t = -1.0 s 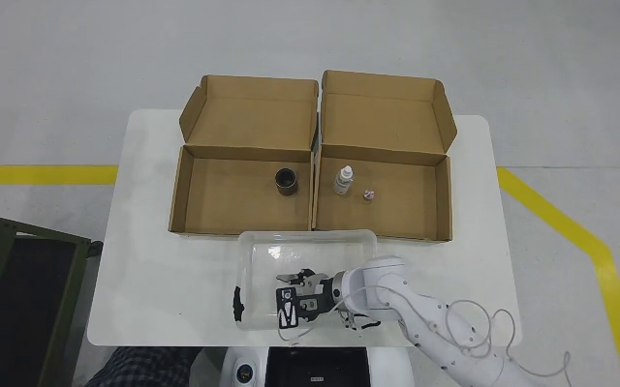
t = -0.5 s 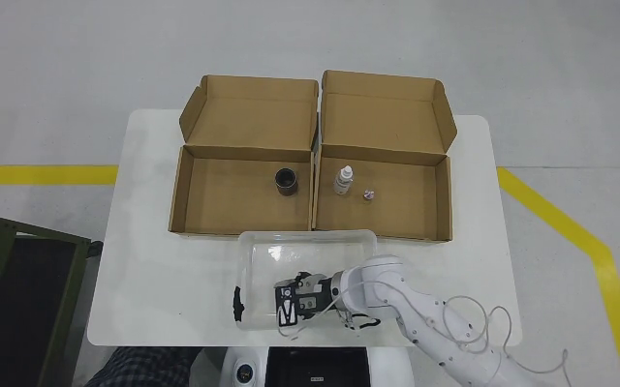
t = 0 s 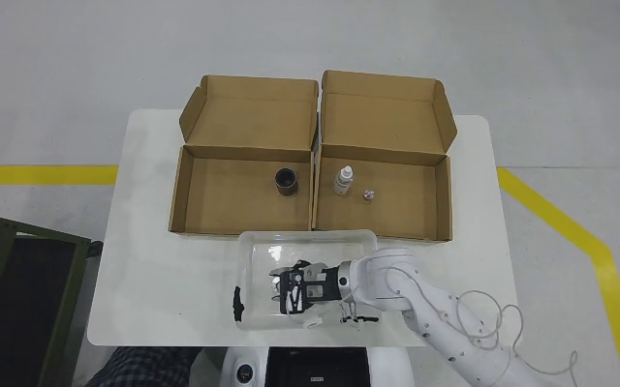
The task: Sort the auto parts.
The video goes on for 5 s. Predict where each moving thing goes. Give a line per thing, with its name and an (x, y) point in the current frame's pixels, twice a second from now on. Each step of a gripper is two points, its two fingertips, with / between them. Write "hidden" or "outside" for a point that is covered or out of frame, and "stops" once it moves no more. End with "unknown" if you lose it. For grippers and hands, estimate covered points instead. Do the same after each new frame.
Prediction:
silver metal bushing: (280, 287) (277, 269) (276, 260) (273, 230) (271, 209) hidden hidden hidden hidden hidden (278, 211)
robot gripper: (269, 274)/(271, 299) (268, 255)/(268, 282) (267, 244)/(264, 272) (266, 215)/(261, 242) (263, 195)/(260, 218) (268, 194)/(265, 217) (273, 198)/(270, 219) (275, 197)/(271, 221) (285, 189)/(276, 224) (309, 176)/(292, 225) (333, 162)/(307, 226)

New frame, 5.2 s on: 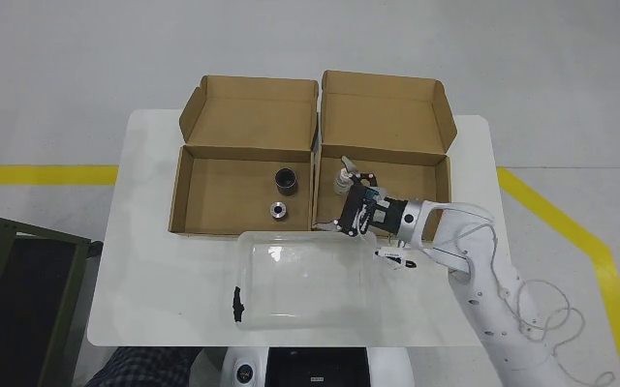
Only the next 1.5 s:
robot gripper: (343, 157)/(313, 226) (397, 166)/(357, 230) (451, 174)/(400, 233) (468, 175)/(413, 234)

